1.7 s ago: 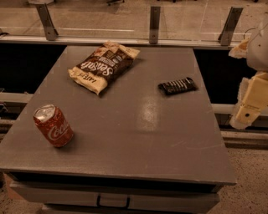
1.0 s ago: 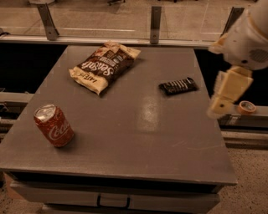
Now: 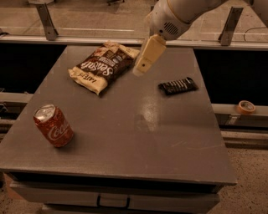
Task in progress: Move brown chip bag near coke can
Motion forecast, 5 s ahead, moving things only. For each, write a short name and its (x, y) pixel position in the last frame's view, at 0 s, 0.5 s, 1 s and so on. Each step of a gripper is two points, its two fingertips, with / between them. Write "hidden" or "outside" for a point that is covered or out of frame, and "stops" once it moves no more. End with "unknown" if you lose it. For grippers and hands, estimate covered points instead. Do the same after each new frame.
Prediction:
robot gripper with tan fingers: (137, 73)/(145, 22) (128, 68)/(140, 17) (115, 65)/(129, 21) (104, 66)/(120, 29) (101, 72)/(116, 38) (99, 74)/(112, 46) (102, 66)/(110, 51) (106, 60)/(111, 52) (108, 54)/(112, 47) (109, 50)/(112, 45) (110, 51)/(113, 45)

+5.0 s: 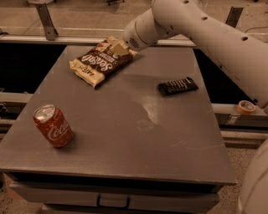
brown chip bag: (104, 61) (104, 61) (104, 61) (104, 59) (104, 58) (101, 58) (91, 63) (79, 69) (73, 76) (73, 82) (73, 86)
robot gripper with tan fingers: (110, 51)/(113, 45) (110, 57)/(117, 44) (109, 57)/(118, 44) (108, 55)/(117, 43) (107, 53)/(116, 43) (109, 50)/(113, 44) (100, 47)/(102, 43) (88, 50)/(90, 46) (82, 56)/(84, 52) (82, 61)/(84, 56) (81, 65)/(84, 60)

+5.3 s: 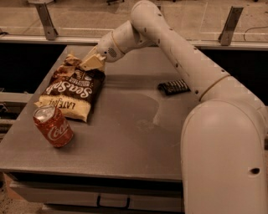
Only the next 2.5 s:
brown chip bag: (72, 88) (75, 91) (77, 91) (78, 88) stops
robot gripper with tan fingers: (80, 67)/(82, 62) (82, 69)/(84, 64) (84, 69)/(86, 64) (83, 67)/(86, 56) (82, 74)/(88, 45) (96, 69)/(110, 36)

